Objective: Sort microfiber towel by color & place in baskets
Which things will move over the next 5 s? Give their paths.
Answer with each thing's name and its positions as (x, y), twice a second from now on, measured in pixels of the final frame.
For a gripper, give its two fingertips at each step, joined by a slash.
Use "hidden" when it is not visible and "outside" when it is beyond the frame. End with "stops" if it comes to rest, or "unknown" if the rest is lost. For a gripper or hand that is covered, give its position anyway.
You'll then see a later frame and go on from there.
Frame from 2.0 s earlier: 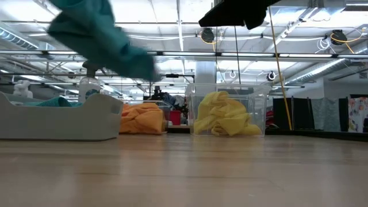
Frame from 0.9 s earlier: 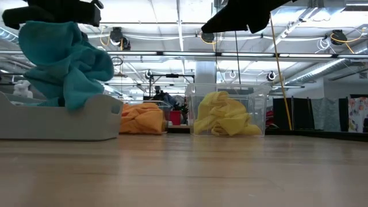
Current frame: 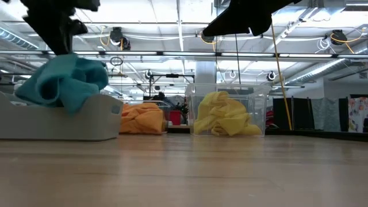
teal microfiber towel: (63, 83) (66, 92) (66, 93) (62, 94) (61, 96) (66, 96) (59, 105) (61, 102) (62, 103) (61, 102) (60, 101)
robot's left gripper: (70, 61)/(67, 60) (79, 99)/(79, 99) (79, 118)/(78, 118) (84, 90)/(79, 88) (83, 62)/(74, 54) (81, 90)/(80, 90) (76, 116)/(76, 116) (83, 100)/(81, 100) (79, 96)/(78, 97) (79, 109)/(79, 109) (109, 51)/(109, 51)
robot's right gripper: (205, 34)/(210, 28) (205, 33)/(210, 28) (204, 33)/(209, 28) (205, 34)/(209, 29) (206, 36)/(210, 31) (206, 36)/(210, 31) (206, 36)/(210, 31) (206, 37)/(210, 31) (206, 37)/(209, 32) (206, 36)/(209, 30) outside

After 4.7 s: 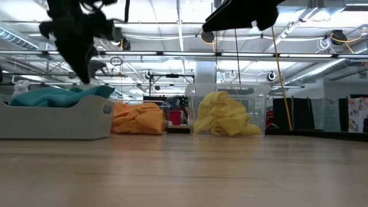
robot's left gripper: (87, 86)/(87, 86) (133, 25)/(133, 25) (137, 40)/(136, 40) (132, 53)/(132, 53) (126, 62)/(126, 62) (111, 73)/(111, 73) (111, 70)/(111, 70) (110, 65)/(110, 65) (105, 68)/(104, 68) (98, 64)/(98, 64) (93, 55)/(93, 55)
robot's right gripper: (204, 28)/(207, 22) outside outside (289, 6)/(289, 6) (286, 34)/(286, 34) (297, 52)/(297, 52) (299, 54)/(299, 54) (306, 54)/(306, 54) (310, 41)/(310, 41) (301, 48)/(301, 48) (300, 49)/(300, 49)

